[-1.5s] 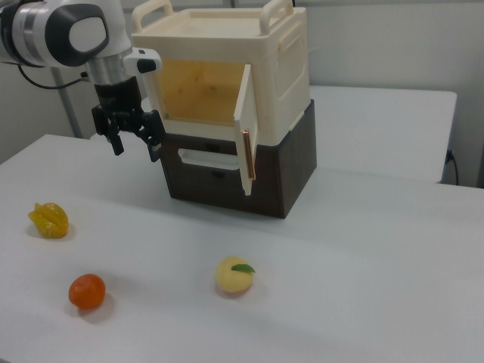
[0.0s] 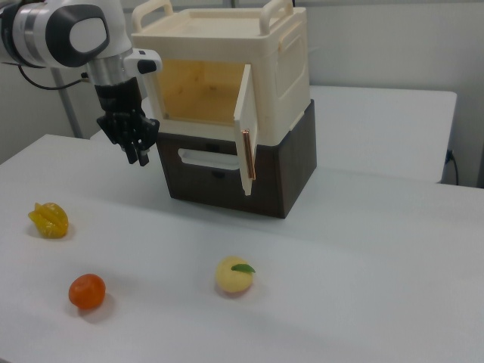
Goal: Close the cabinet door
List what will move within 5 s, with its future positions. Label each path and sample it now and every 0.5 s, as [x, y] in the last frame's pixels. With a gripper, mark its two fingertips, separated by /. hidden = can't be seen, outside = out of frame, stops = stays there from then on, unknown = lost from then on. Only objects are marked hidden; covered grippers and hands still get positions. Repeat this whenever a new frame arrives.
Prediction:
cream cabinet door: [247, 127] [247, 127] [247, 127] [247, 127] [247, 127] [246, 127] [239, 126] [205, 118] [205, 96] stops
gripper: [146, 164]/[135, 162] [141, 163]/[140, 163] [152, 142]/[152, 142] [182, 95]/[182, 95] [228, 71]/[228, 71] [260, 96]/[259, 96] [249, 99]/[249, 99] [206, 98]/[206, 98] [178, 89]/[178, 88] [189, 80]/[189, 80] [189, 94]/[188, 93]

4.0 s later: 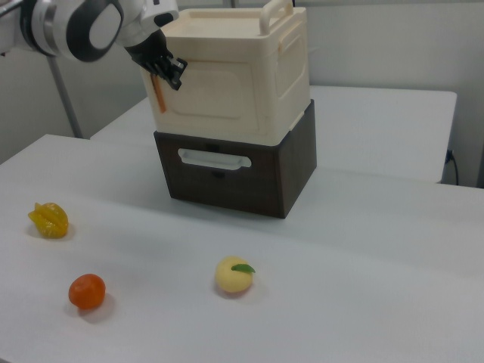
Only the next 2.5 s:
gripper: [179, 87]/[178, 87] [189, 80]/[189, 80] [188, 98]/[187, 98] [161, 143]/[161, 143] [146, 156]/[145, 156] [158, 157]/[132, 156]

